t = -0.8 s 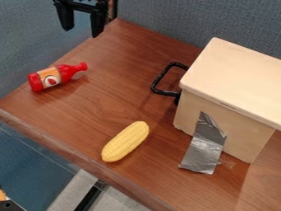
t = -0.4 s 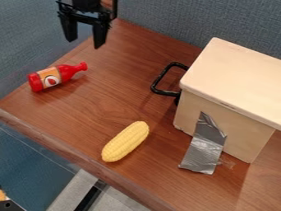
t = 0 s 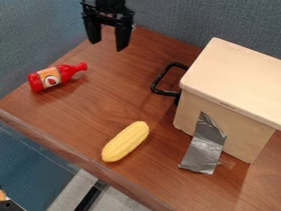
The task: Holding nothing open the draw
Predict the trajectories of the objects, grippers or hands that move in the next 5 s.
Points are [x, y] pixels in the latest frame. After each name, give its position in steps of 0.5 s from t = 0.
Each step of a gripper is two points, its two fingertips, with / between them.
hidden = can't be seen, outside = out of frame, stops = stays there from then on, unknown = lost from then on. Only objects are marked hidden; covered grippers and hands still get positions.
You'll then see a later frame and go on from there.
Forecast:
wooden drawer with red front: [221, 101] [221, 101] [221, 101] [221, 101] [218, 99] [212, 96] [205, 93] [196, 88] [187, 84] [182, 81] [178, 79]
black robot gripper: [94, 44]/[119, 51] [112, 52]/[138, 60] [129, 61]/[156, 69] [139, 72]/[166, 81] [144, 78]/[168, 87] [143, 78]/[158, 83] [141, 77]/[148, 79] [132, 73]/[139, 75] [124, 70]/[131, 73] [120, 67]/[127, 70] [117, 65]/[124, 68]

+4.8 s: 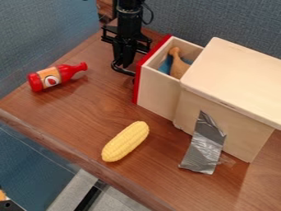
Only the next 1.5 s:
wooden drawer with red front: [179, 80] [177, 79] [175, 78] [173, 77]
black robot gripper: [118, 65]/[125, 68] [116, 64]/[123, 67] [114, 64]/[121, 66] [111, 63]/[119, 65]

